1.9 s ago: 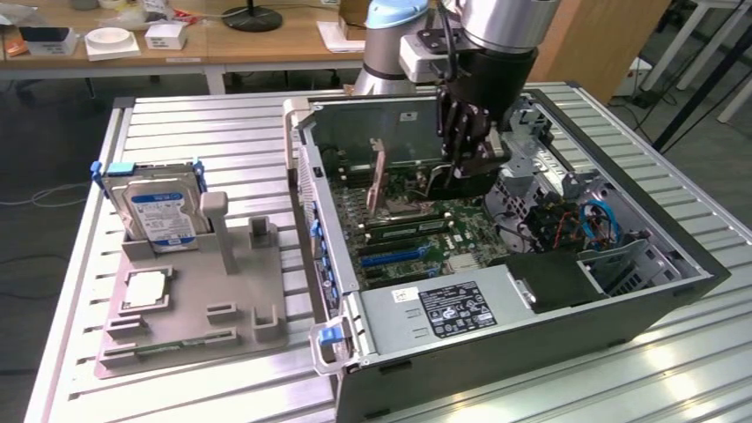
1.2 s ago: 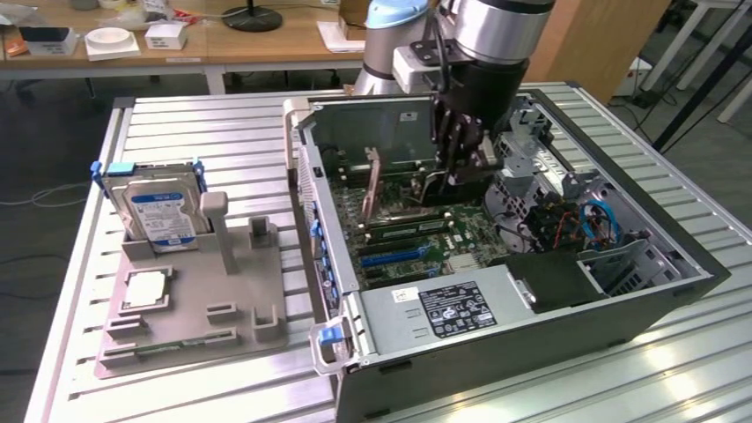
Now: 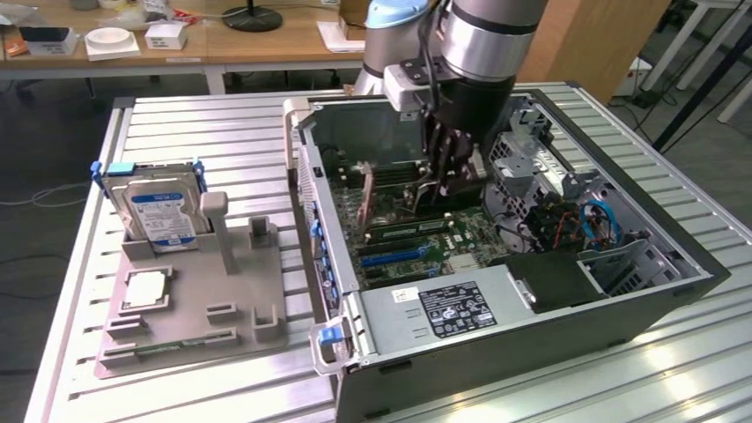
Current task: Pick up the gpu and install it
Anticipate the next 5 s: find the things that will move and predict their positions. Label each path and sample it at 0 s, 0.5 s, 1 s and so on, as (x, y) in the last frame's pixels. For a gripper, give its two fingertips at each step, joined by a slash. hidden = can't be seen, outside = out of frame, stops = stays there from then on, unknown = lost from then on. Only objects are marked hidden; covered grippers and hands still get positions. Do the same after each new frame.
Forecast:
graphics card: (419, 199) (417, 202) (414, 206) (412, 209) (409, 212) (407, 215) (407, 216) (406, 217) (405, 218) stops
gripper: (433, 193)/(438, 202) (429, 197)/(435, 207) (426, 201)/(432, 210) (424, 204)/(429, 214) (421, 208)/(426, 217) (419, 210)/(424, 219) (418, 211)/(423, 221) (418, 212)/(423, 221) (417, 213)/(422, 222) (415, 215)/(420, 224) (414, 219)/(418, 228)

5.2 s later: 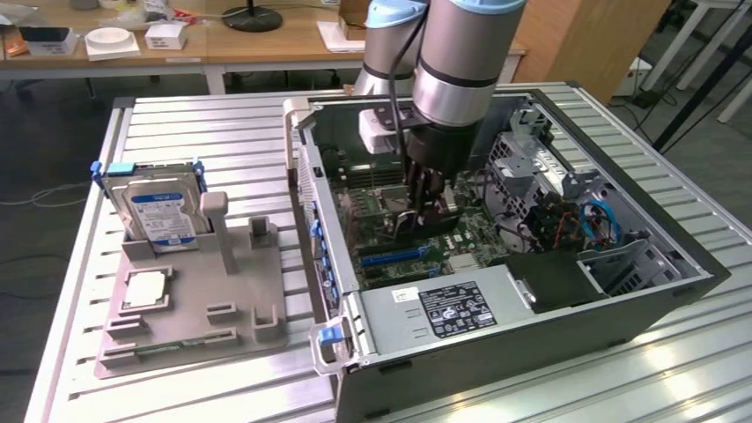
graphics card: (402, 224) (401, 227) (400, 229) (398, 230) (397, 233) (396, 234) stops
gripper: (413, 220)/(418, 229) (412, 223)/(416, 232) (410, 224)/(415, 234) (409, 226)/(413, 235) (407, 227)/(411, 236) (406, 227)/(410, 237) (406, 228)/(410, 237) (404, 230)/(409, 239) stops

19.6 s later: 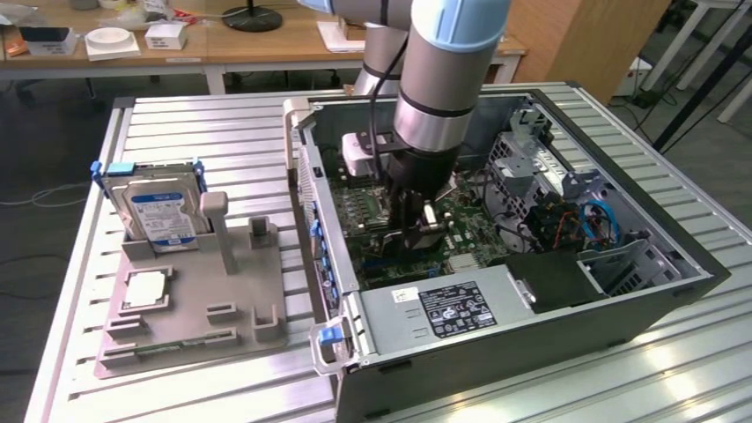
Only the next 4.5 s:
gripper: (396, 228)/(405, 251) (396, 225)/(406, 249) (396, 222)/(406, 246) (397, 219)/(407, 242) (398, 215)/(408, 238) (398, 214)/(408, 238) (399, 218)/(406, 234) (401, 223)/(404, 229) stops

